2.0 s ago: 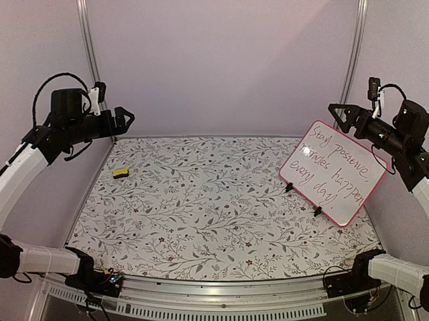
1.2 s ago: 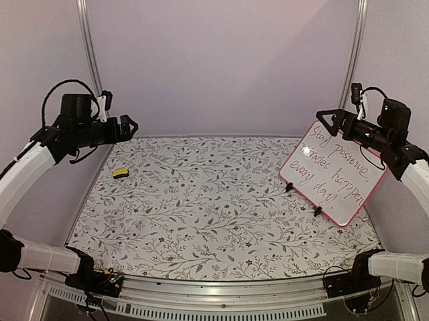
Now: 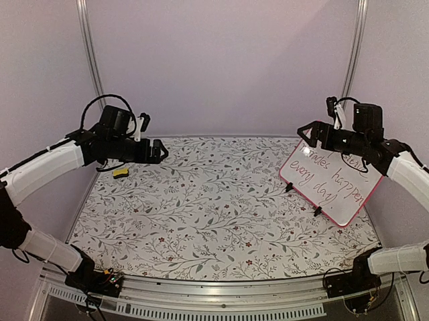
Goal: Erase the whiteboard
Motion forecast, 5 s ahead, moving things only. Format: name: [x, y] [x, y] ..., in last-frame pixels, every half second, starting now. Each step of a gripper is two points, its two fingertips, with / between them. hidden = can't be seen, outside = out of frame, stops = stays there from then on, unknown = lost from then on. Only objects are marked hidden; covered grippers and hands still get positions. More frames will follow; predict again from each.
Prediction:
pink-framed whiteboard: [332, 172] [332, 172] [332, 172] [332, 172] [332, 172] [332, 172] [332, 172] [332, 170] [328, 165] [301, 159] [265, 155]
robot's left gripper: [145, 154]/[168, 154] [146, 155]/[169, 156] [140, 161]/[163, 162] [137, 161]/[160, 162] [134, 161]/[157, 163] [134, 162]/[157, 164] [131, 162]/[154, 164] [127, 162]/[149, 164] [126, 163]/[148, 165] [124, 161]/[146, 163] [120, 161]/[143, 162]
robot's right gripper: [299, 130]/[317, 135] [288, 152]/[311, 159] [291, 168]/[306, 174] [288, 177]/[301, 183] [286, 178]/[297, 185] [286, 179]/[296, 185] [286, 182]/[295, 187] [290, 184]/[293, 186] [288, 185]/[291, 186] [263, 183]/[265, 184] [229, 185]/[232, 186]

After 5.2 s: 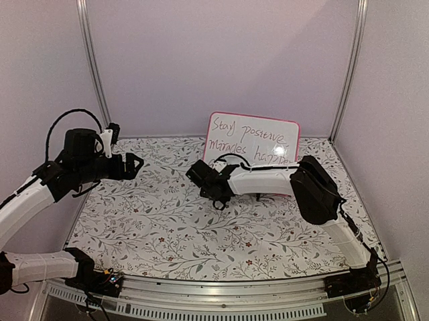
pink-framed whiteboard: [251, 153] [251, 153] [251, 153] [251, 153] [251, 153] [251, 153] [251, 153] [249, 158] [249, 169] [251, 179] [251, 184]
robot's left gripper: [120, 161]/[143, 162] [127, 164]/[149, 165] [174, 168]/[197, 176] [199, 165]/[222, 173] [199, 186]/[218, 189] [210, 189]/[225, 192] [216, 188]/[221, 189] [217, 190]/[219, 191] [209, 203]/[211, 203] [207, 210]/[209, 211] [196, 198]/[213, 210]
robot's right gripper: [214, 187]/[221, 188] [204, 177]/[230, 177] [260, 121]/[284, 123] [287, 148]/[307, 150] [302, 136]/[319, 144] [305, 134]/[322, 144] [305, 134]/[322, 144] [307, 134]/[324, 143] [307, 136]/[322, 143] [304, 141]/[318, 147] [300, 146]/[314, 153]

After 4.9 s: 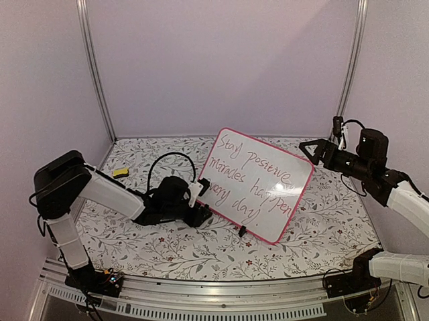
yellow and black eraser: [121, 173] hidden hidden [122, 173] [125, 173] [128, 173] [134, 173] [142, 172] [147, 172] [145, 172] [147, 166]
robot's left gripper: [200, 206]/[211, 214] [172, 169]/[193, 175] [120, 141]/[141, 136] [110, 161]/[128, 151] [112, 168]/[129, 159] [117, 171]/[132, 163] [135, 175]/[148, 168] [140, 176]/[155, 170] [141, 172]/[153, 168] [142, 171]/[148, 169] [146, 168]/[151, 167]

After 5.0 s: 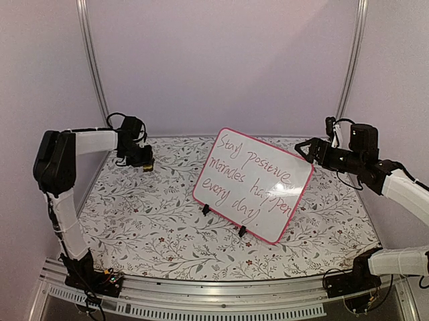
pink-framed whiteboard: [251, 184] [251, 184] [251, 184] [251, 184] [249, 184] [246, 199] [245, 202] [244, 202] stops
yellow and black eraser: [147, 165] [179, 143] [215, 137] [225, 142] [210, 139] [196, 137] [192, 143] [194, 145] [199, 145] [205, 153] [206, 157]
robot's left gripper: [147, 164]/[152, 163] [193, 134]/[197, 135] [215, 136]/[218, 137] [224, 141]/[227, 142] [208, 138]/[213, 139] [193, 135]/[198, 136] [189, 148]/[194, 149] [195, 132]/[200, 133] [195, 142]/[200, 144] [202, 153]/[207, 155] [203, 155]/[208, 157]
robot's right gripper: [297, 146]/[313, 153] [299, 150]/[314, 156] [295, 163]/[305, 164] [294, 163]/[297, 163] [295, 167]/[295, 167] [293, 177]/[293, 177] [292, 177]/[292, 177] stops

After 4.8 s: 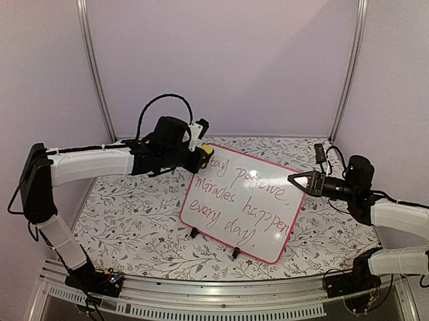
yellow and black eraser: [206, 156] [206, 159] [204, 168] [203, 166] [203, 165] [202, 164] [202, 164] [206, 158] [200, 169] [199, 175] [203, 173]
robot's left gripper: [203, 155]/[208, 158] [203, 157]/[208, 160] [200, 170]/[205, 172] [196, 163]/[201, 164] [201, 153]/[206, 154] [196, 165]/[202, 167] [194, 168]/[199, 170] [203, 153]/[209, 155] [195, 170]/[200, 172] [199, 166]/[204, 167] [204, 162]/[210, 163]

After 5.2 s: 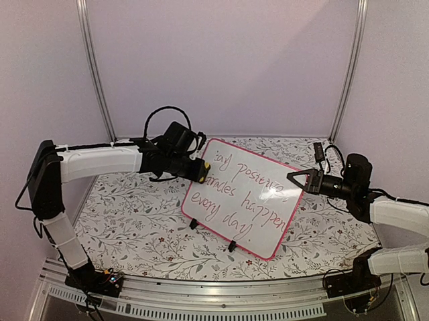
yellow and black eraser: [204, 172] [209, 163] [215, 150] [213, 159] [206, 171] [213, 160] [216, 159] [215, 162] [213, 165] [210, 164] [201, 155]
robot's left gripper: [200, 172]/[205, 173] [204, 165]/[209, 166] [211, 147]/[216, 149] [208, 158]/[213, 159] [200, 172]/[205, 174] [210, 157]/[215, 159] [211, 157]/[216, 159] [212, 162]/[217, 165] [209, 163]/[214, 165] [206, 163]/[211, 165] [199, 154]/[204, 155]

